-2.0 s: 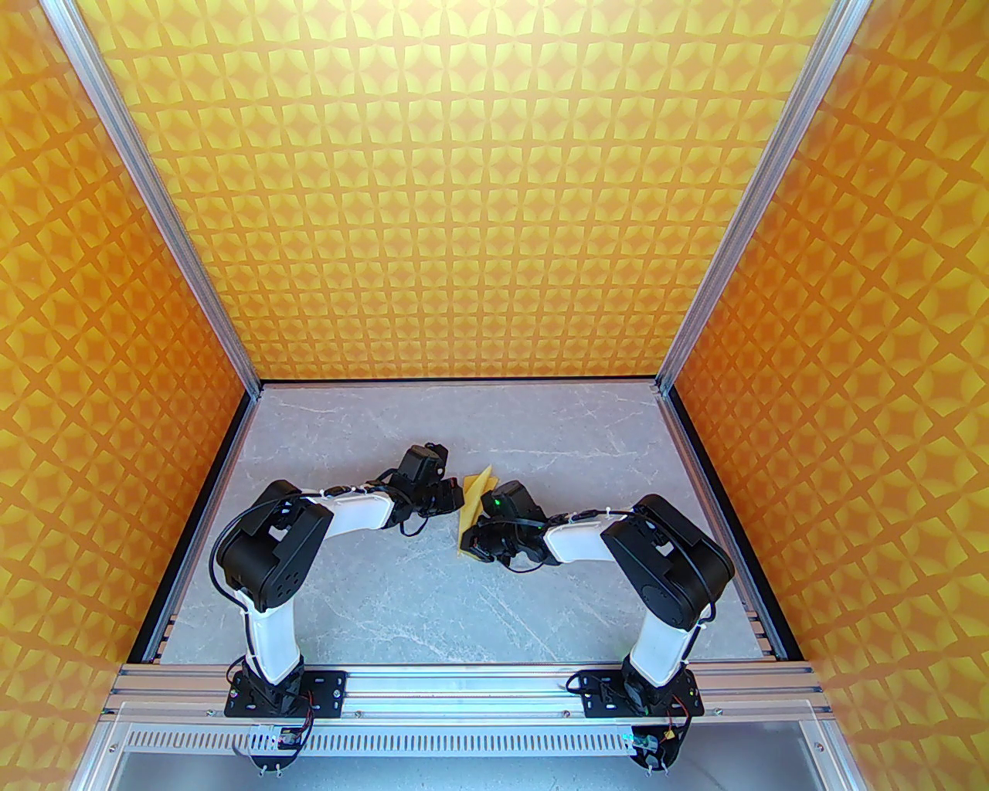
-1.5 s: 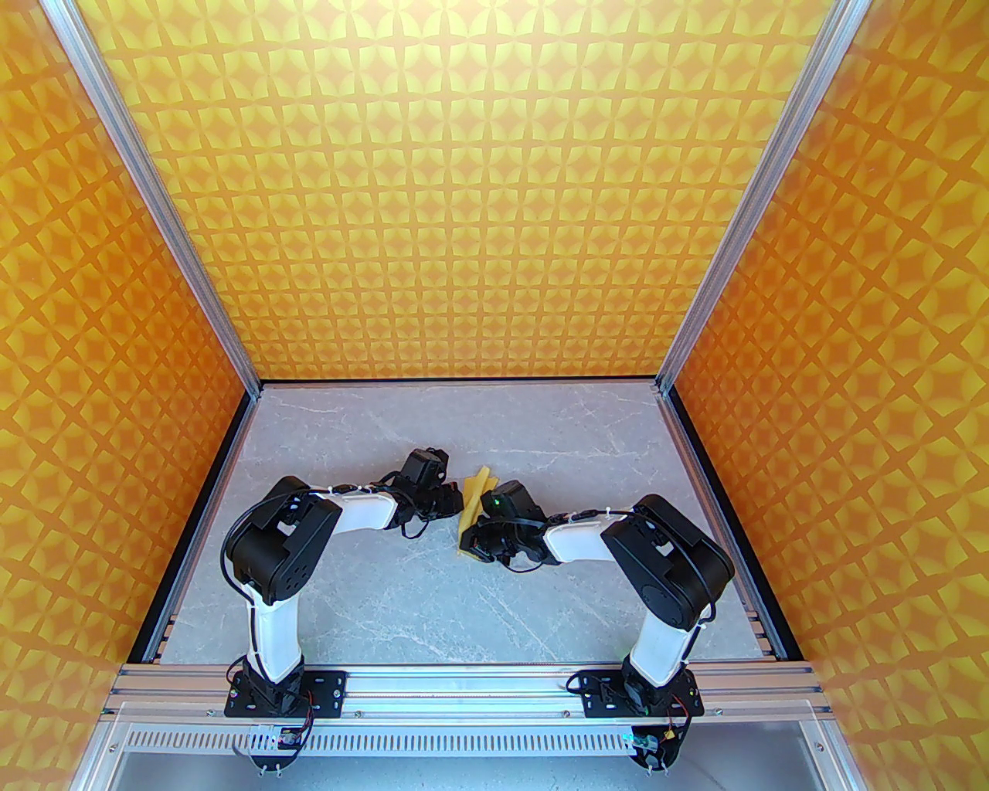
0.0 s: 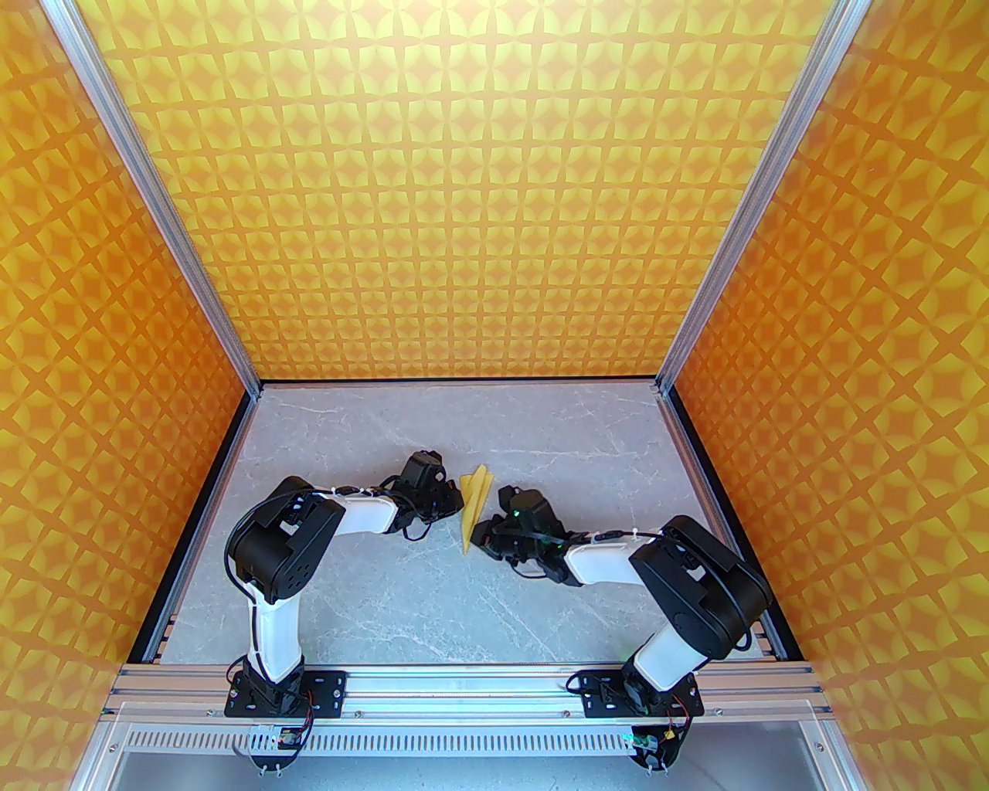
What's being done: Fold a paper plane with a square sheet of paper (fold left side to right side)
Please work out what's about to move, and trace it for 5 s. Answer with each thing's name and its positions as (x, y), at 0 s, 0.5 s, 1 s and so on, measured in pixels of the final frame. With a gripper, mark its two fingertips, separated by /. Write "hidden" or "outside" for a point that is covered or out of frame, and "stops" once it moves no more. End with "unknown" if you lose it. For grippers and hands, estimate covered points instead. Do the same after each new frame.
right gripper: (471, 536)/(473, 542) (451, 550)/(453, 556) (454, 558)/(456, 564) (470, 553)/(471, 559) (477, 541)/(479, 547) stops

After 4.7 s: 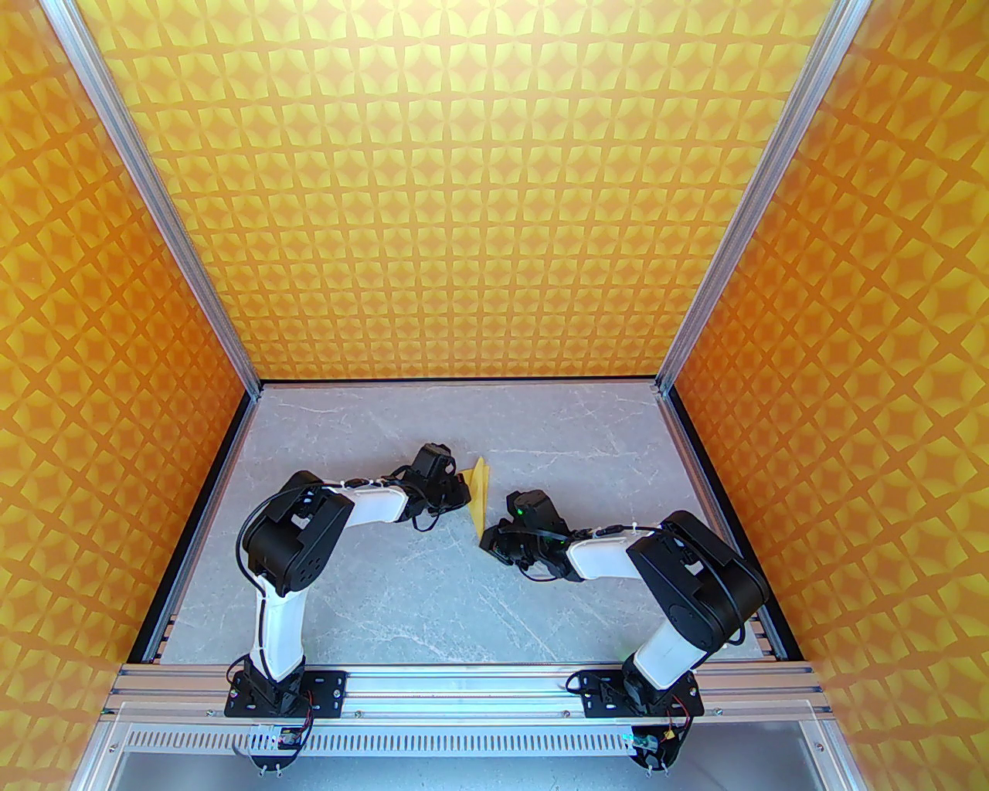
right gripper: (479, 542)/(481, 548) (481, 536)/(482, 542) (482, 535)/(483, 541) (481, 535)/(482, 541) (481, 533)/(482, 539) (482, 529)/(483, 535) (478, 515)/(480, 521) (479, 514)/(481, 521) (480, 510)/(481, 516) (481, 498)/(482, 504) (482, 486)/(483, 492)

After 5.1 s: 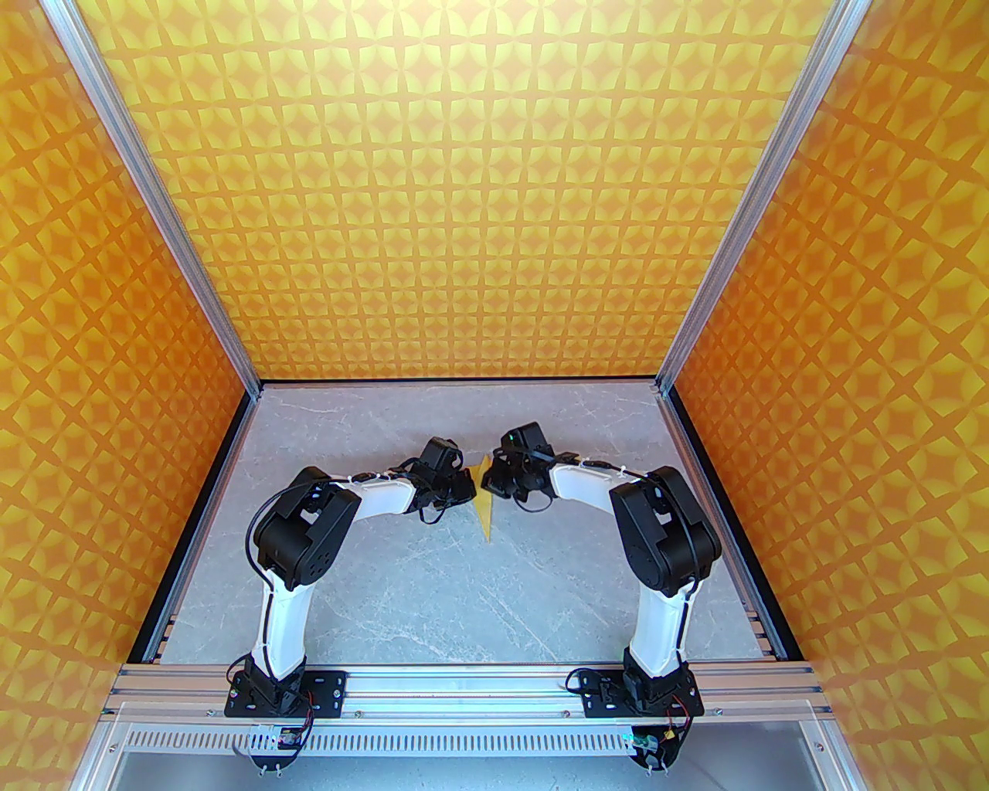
left gripper: (476, 493)/(474, 497) (477, 493)/(475, 497) (478, 493)/(476, 497) (479, 493)/(477, 497) (501, 510)/(499, 516) (497, 524)/(496, 530) stops

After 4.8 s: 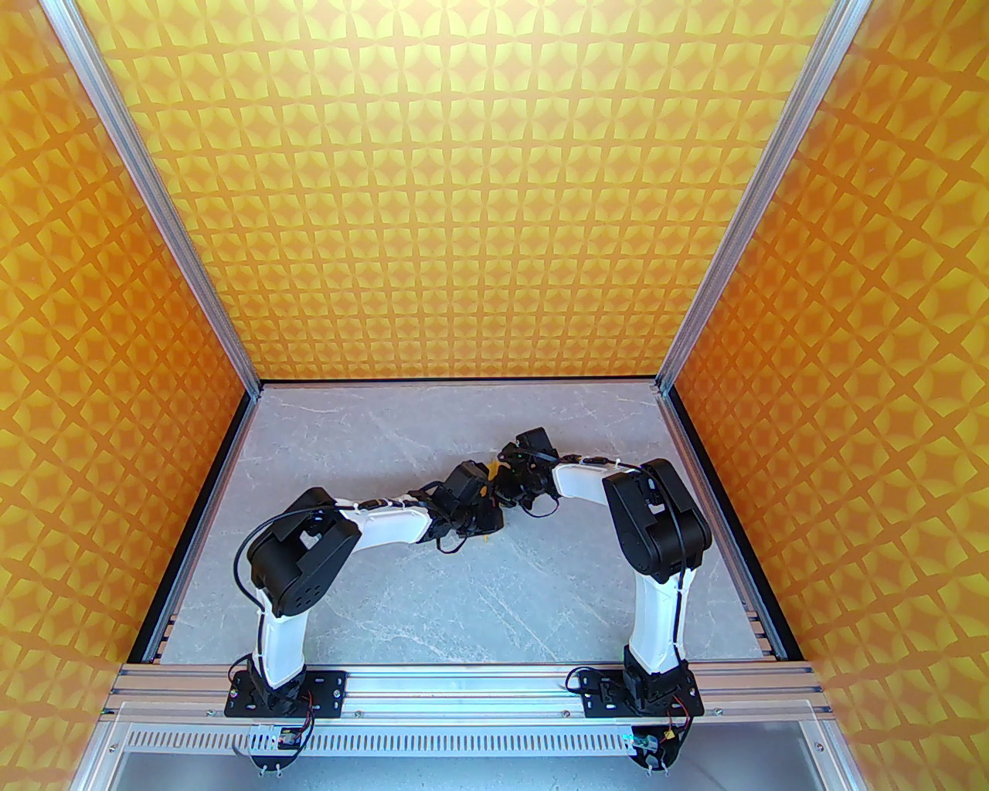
left gripper: (502, 522)/(501, 528) (497, 530)/(496, 536) (492, 534)/(491, 540) (491, 535)/(490, 541) (494, 533)/(492, 539) (495, 522)/(494, 529) (496, 509)/(495, 515) (498, 496)/(496, 502) (498, 512)/(496, 518) stops
right gripper: (490, 491)/(491, 497) (487, 491)/(489, 497) (487, 492)/(488, 499) (487, 490)/(488, 497) (489, 482)/(491, 488) (493, 483)/(494, 489) (496, 485)/(497, 492) (499, 488)/(501, 494) (497, 489)/(498, 496) (495, 489)/(496, 495) (499, 472)/(501, 478)

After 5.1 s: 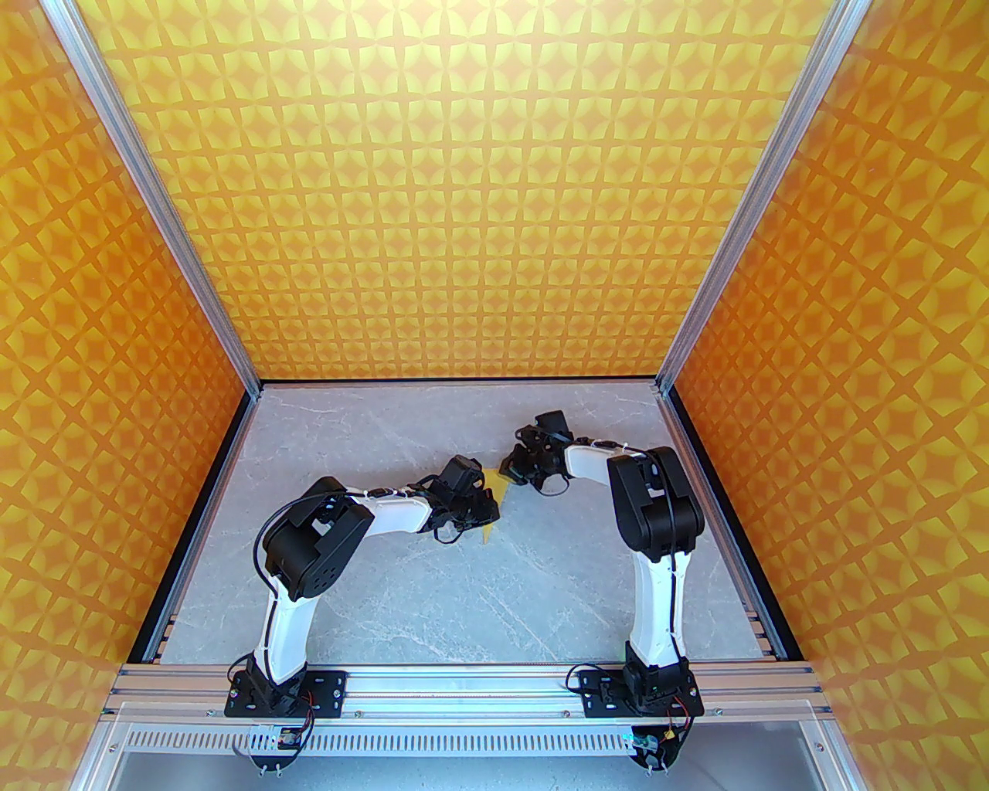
left gripper: (498, 514)/(496, 521) (499, 514)/(498, 521) (499, 514)/(498, 521) (497, 517)/(495, 523) (494, 523)/(493, 529) (488, 536)/(486, 543) (479, 552)/(478, 559) (470, 537)/(468, 546) (460, 516)/(459, 525) (450, 494)/(450, 504) (451, 494)/(451, 504)
right gripper: (501, 468)/(502, 474) (508, 459)/(510, 465) (502, 467)/(504, 473) (499, 478)/(500, 484) (497, 482)/(498, 488) (497, 482)/(499, 488) (499, 481)/(500, 487) (496, 486)/(499, 491) (492, 492)/(498, 497) (488, 499)/(496, 502) (504, 508)/(508, 513)

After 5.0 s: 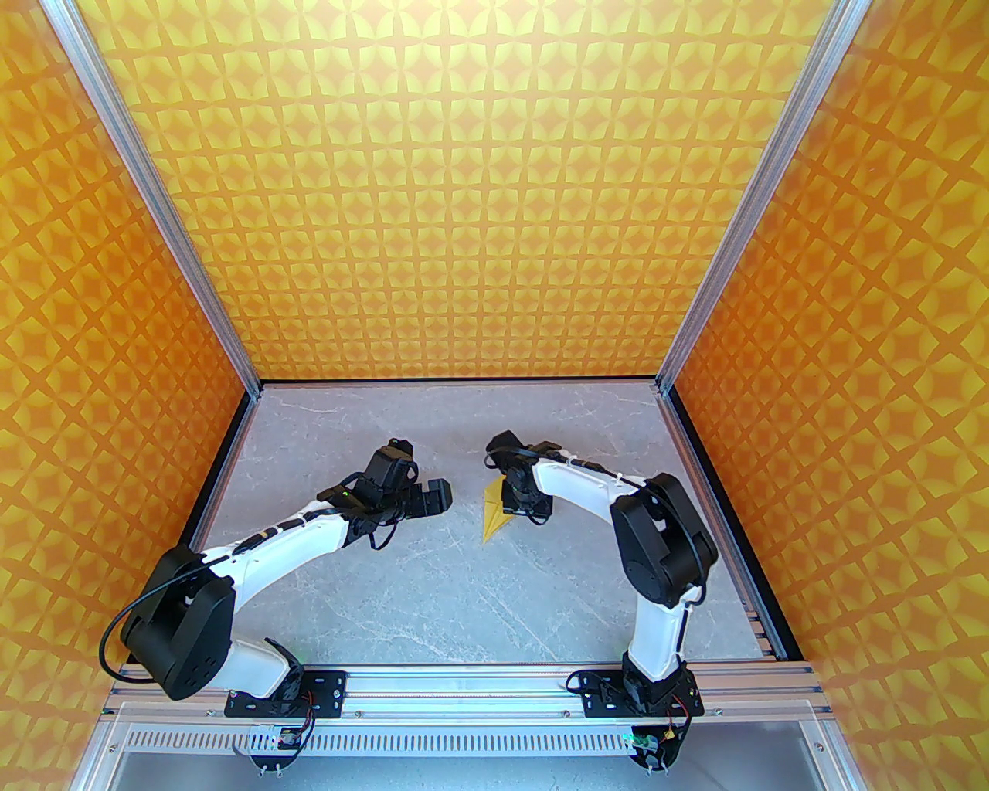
yellow folded paper: (501, 505) (506, 504) (508, 501) (508, 499) (508, 500) (508, 500) (508, 501) (508, 502) (501, 500) (473, 490) (448, 482)
left gripper: (451, 494)/(451, 504) (473, 506)/(471, 515) (495, 512)/(492, 521) (503, 513)/(499, 522) (507, 517)/(503, 526) (510, 522)/(506, 530) (511, 523)/(506, 531) (510, 523)/(506, 530) (503, 520)/(499, 528) (479, 510)/(474, 518) (457, 499)/(453, 507)
right gripper: (504, 508)/(508, 513) (517, 520)/(520, 525) (522, 518)/(523, 524) (519, 515)/(520, 521) (518, 514)/(520, 520) (519, 513)/(521, 519) (526, 511)/(528, 517) (537, 508)/(539, 515) stops

